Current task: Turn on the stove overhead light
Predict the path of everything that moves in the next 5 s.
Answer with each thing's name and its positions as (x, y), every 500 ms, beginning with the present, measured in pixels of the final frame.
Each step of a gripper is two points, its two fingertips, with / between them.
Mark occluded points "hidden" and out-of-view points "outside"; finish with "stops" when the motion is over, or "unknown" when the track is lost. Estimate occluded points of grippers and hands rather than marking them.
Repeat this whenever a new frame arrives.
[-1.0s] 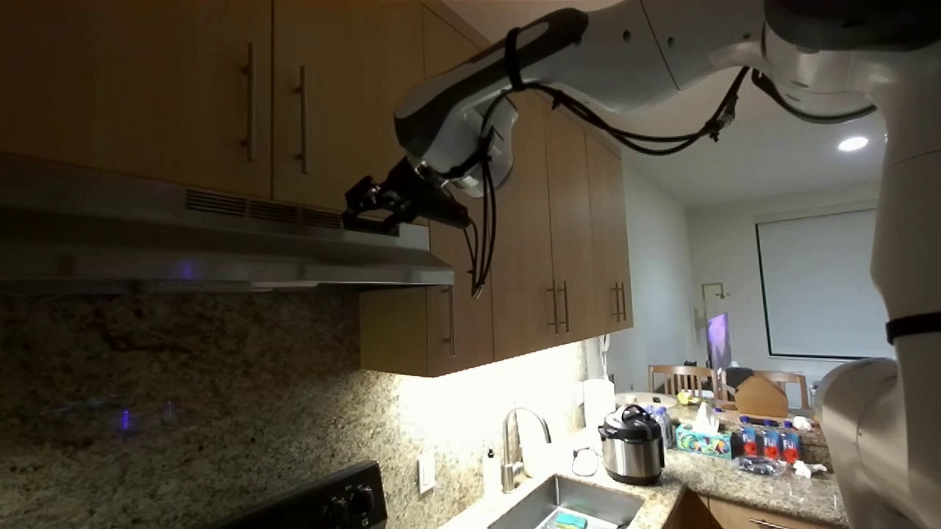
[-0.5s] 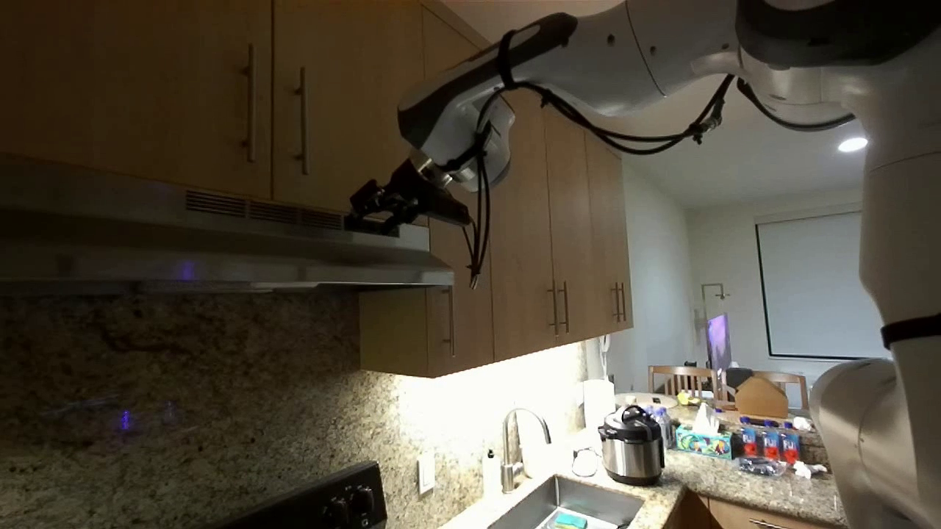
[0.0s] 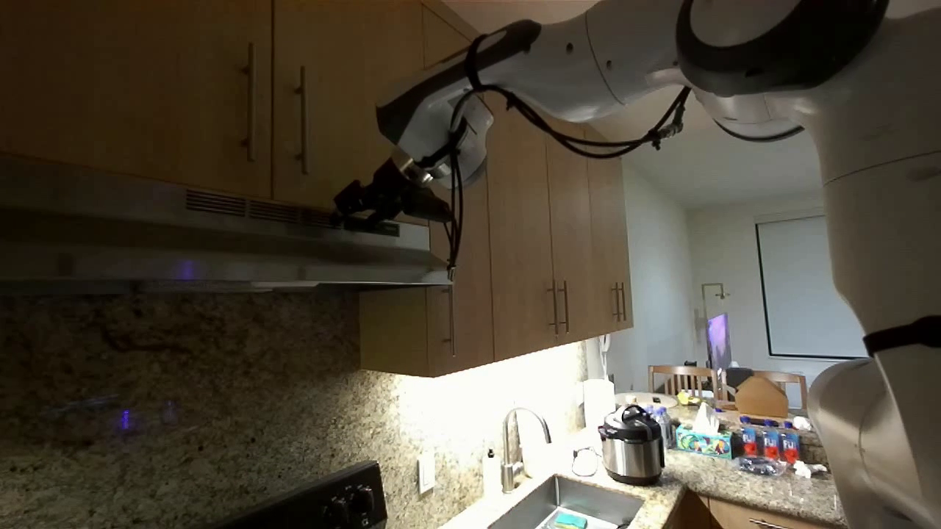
gripper: (364, 227)/(333, 223) (371, 223)/(341, 220) (383, 221)/(354, 218) (378, 227)/(349, 224) (377, 229)/(347, 225) (364, 231)/(334, 226) (364, 231)/(334, 226) (360, 210)/(329, 206) (372, 199)/(339, 197) (387, 203)/(353, 201) (424, 232)/(392, 230)

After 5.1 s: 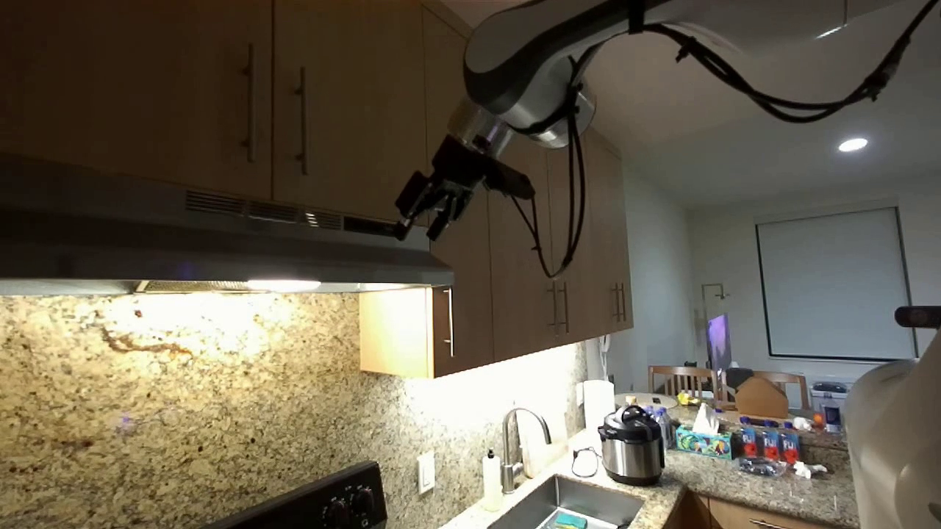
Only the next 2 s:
gripper: (430, 238)/(398, 237) (475, 297)/(445, 301) (520, 352)/(485, 360) (546, 407)/(506, 414) (572, 437)/(530, 443)

